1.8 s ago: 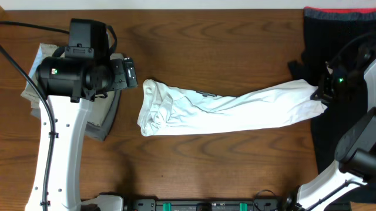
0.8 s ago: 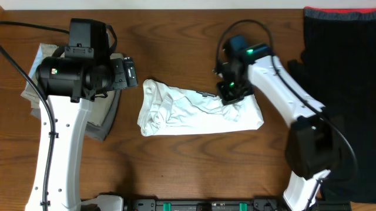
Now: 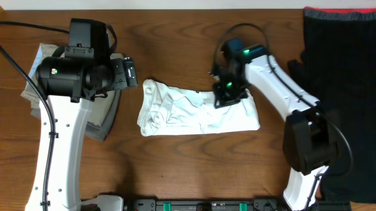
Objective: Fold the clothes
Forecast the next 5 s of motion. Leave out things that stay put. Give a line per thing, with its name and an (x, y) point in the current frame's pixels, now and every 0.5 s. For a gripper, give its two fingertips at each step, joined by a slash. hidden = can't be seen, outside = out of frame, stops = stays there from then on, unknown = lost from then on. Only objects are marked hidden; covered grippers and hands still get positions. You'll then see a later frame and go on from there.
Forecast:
robot's left gripper: (96, 78)/(131, 73) (96, 78)/(131, 73) (107, 90)/(140, 85) (119, 101)/(149, 97) (120, 102)/(149, 97) (132, 111)/(158, 107) (146, 112)/(168, 111) (139, 111)/(160, 106) (139, 111)/(160, 106) (137, 113)/(159, 110) (138, 115)/(159, 112)
robot's right gripper: (218, 106)/(221, 105) (241, 124)/(243, 124) (238, 117)/(249, 115) (228, 107)/(228, 107) (209, 99)/(210, 99) (222, 84)/(233, 82) (228, 92)/(239, 89) (229, 92)/(241, 89) stops

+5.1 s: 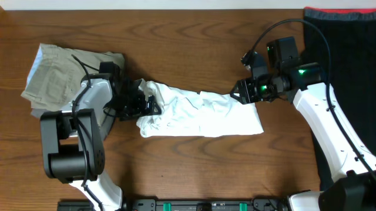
white T-shirt: (197, 113) (198, 113) (193, 113) (186, 113) (184, 113) (188, 113) stops
robot's left gripper: (142, 115)/(161, 112) (149, 114)/(165, 112) (161, 121)/(161, 121) (143, 97)/(144, 97) (176, 102)/(177, 102) (193, 116)/(208, 120) (186, 106)/(209, 111) (149, 87)/(149, 87) (170, 111)/(170, 111) (172, 119)/(174, 119) (173, 119)/(174, 118)
robot's right gripper: (231, 94)/(243, 91) (231, 93)/(242, 90) (231, 92)/(242, 89) (232, 92)/(244, 89) (248, 95)/(264, 94) (262, 94)/(281, 96) (257, 93)/(273, 94) (197, 104)/(200, 102) (211, 130)/(213, 129) (199, 107)/(200, 107) (200, 133)/(200, 133)

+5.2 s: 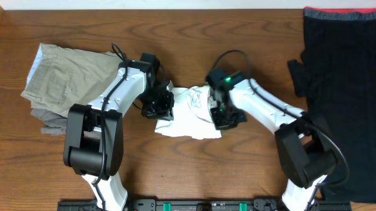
robot's left gripper: (172, 119)/(174, 118) (172, 121)/(173, 121) (170, 126)/(171, 126) (168, 125)/(173, 125) (168, 125)/(173, 124) (168, 125)/(173, 124) (163, 128)/(174, 126) (167, 133)/(168, 133) (159, 133)/(162, 133) (155, 137)/(165, 135) (160, 136)/(160, 136)
robot's right gripper: (225, 129)/(225, 129) (204, 103)/(205, 103) (211, 142)/(211, 142) (206, 120)/(213, 116) (202, 124)/(208, 120) (209, 132)/(209, 132) (215, 134)/(215, 134) (216, 135)/(216, 135) (224, 145)/(225, 145) (204, 107)/(209, 105) (210, 135)/(210, 135)

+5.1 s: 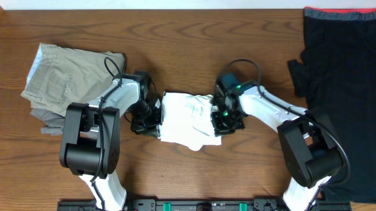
white T-shirt: (190, 120) (189, 121) (189, 124) (190, 125) (190, 125) (201, 128) (208, 130) (209, 130) (209, 130) (210, 130) (213, 125)
robot's left gripper: (159, 136)/(160, 136) (154, 140)/(162, 139) (153, 102)/(162, 102) (148, 120)/(163, 118) (152, 112)/(169, 108) (174, 121)/(186, 116) (184, 123)/(192, 120) (183, 124)/(191, 120) (165, 124)/(175, 120) (159, 113)/(173, 115) (156, 114)/(171, 115)
robot's right gripper: (217, 135)/(217, 135) (214, 110)/(219, 108) (201, 109)/(203, 108) (224, 121)/(226, 121) (224, 119)/(227, 119) (211, 117)/(214, 116) (216, 123)/(219, 123) (218, 126)/(221, 126) (216, 114)/(218, 113) (205, 123)/(206, 121) (222, 103)/(224, 103)

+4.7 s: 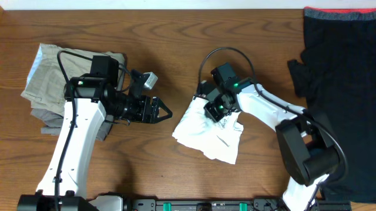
white T-shirt: (210, 130) (216, 121) (216, 123) (216, 121) (220, 107) (220, 107) (220, 107) (222, 107) (224, 108) (215, 102) (174, 73)
robot's left gripper: (157, 114)/(172, 115) (151, 116)/(167, 114) (159, 136)/(174, 128) (161, 135)/(176, 126) (161, 130)/(177, 120) (164, 118)/(180, 108) (177, 122)/(193, 112) (195, 111)/(208, 101) (213, 119)/(220, 114) (211, 115)/(212, 114) (172, 76)/(173, 75)
robot's right gripper: (209, 114)/(210, 113) (224, 105)/(225, 105) (213, 110)/(216, 108) (206, 136)/(207, 135) (204, 114)/(206, 114) (217, 100)/(218, 99) (230, 107)/(230, 107) (228, 107)/(229, 107) (228, 107)/(229, 107) (231, 112)/(232, 112) (235, 91)/(237, 91)

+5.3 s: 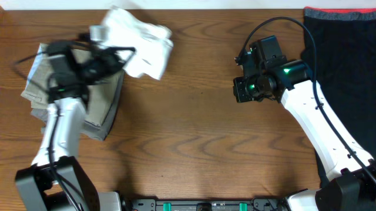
white T-shirt: (138, 43) (109, 57) (80, 72) (73, 74) (72, 74) stops
robot's left gripper: (132, 49)/(132, 49) (60, 57)/(60, 57) (73, 83)/(73, 81) (61, 94)/(60, 76) (34, 107)/(41, 84) (129, 101)/(155, 100) (114, 108)/(152, 110) (111, 107)/(149, 107) stops
robot's right gripper: (234, 93)/(236, 92) (235, 97)/(236, 97) (234, 100)/(235, 100) (234, 101)/(235, 101) (231, 97)/(233, 97) (235, 75)/(248, 70) (236, 92)/(266, 81) (236, 94)/(266, 83) (237, 97)/(268, 87) (274, 82)/(312, 78) (292, 111)/(328, 112)

